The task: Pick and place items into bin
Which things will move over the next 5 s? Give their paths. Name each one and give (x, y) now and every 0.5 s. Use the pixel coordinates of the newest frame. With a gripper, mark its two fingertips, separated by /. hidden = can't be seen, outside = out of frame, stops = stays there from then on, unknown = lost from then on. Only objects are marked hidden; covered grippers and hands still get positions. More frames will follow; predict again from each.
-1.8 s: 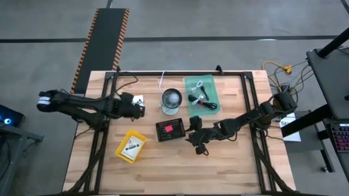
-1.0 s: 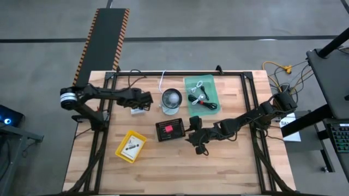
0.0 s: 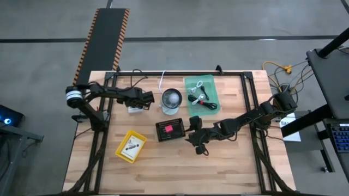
white product box: (135, 103) (131, 103) (130, 103) (131, 104) (132, 104) (132, 104) (133, 104) (135, 104) (133, 107) (133, 125) (131, 148)
robot's left gripper: (134, 101)/(139, 103) (132, 104)/(135, 105) (133, 102)/(133, 102) (134, 100)/(134, 100) (135, 99)/(135, 99) (136, 102)/(143, 104) (139, 103)/(146, 105) (143, 109)/(143, 109) (139, 105)/(139, 105) (140, 124)/(140, 124) (141, 144)/(141, 144)

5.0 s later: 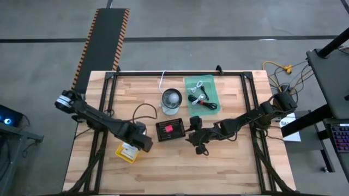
robot's left gripper: (141, 144)/(141, 144) (140, 148)/(140, 148) (138, 149)/(139, 150) (155, 135)/(156, 138) (162, 118)/(162, 118) (144, 117)/(144, 117) (137, 120)/(137, 120) stops
robot's right gripper: (185, 139)/(184, 132) (185, 139)/(184, 132) (185, 139)/(184, 132) (185, 139)/(184, 132) (185, 139)/(184, 132) (184, 139)/(183, 132) (181, 143)/(180, 136) (196, 126)/(196, 124) (217, 120)/(217, 120) (221, 117)/(221, 117) (221, 117)/(221, 117)

